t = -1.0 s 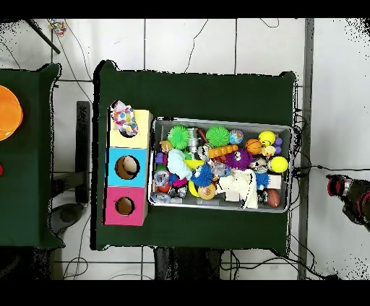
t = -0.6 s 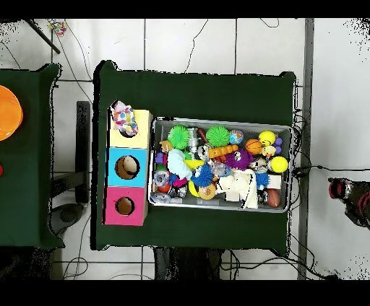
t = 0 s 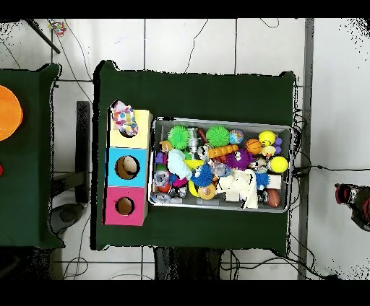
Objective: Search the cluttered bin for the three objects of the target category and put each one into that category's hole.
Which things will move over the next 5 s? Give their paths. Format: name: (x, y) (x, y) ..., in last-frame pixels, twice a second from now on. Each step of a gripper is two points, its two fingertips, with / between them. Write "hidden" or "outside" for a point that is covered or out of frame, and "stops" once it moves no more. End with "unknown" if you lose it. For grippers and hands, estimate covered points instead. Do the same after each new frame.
gripper: (346, 184)/(346, 184) (355, 180)/(355, 180) (356, 175)/(356, 175) (354, 162)/(354, 162) (357, 147)/(357, 147) (348, 147)/(348, 147) (347, 156)/(347, 156) (350, 177)/(350, 177) (358, 207)/(358, 207) (355, 235)/(355, 235) (341, 255)/(341, 255)

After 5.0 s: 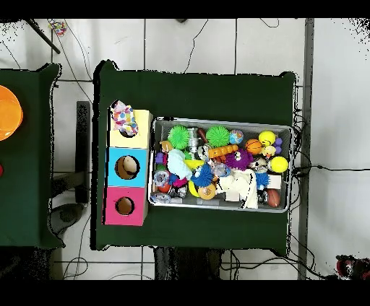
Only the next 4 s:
gripper: (341, 256)/(341, 256) (324, 268)/(324, 268) (311, 272)/(311, 272) (305, 262)/(305, 262) (305, 253)/(305, 253) (298, 236)/(298, 236) (282, 211)/(282, 211) (276, 200)/(276, 200) (274, 179)/(274, 179)

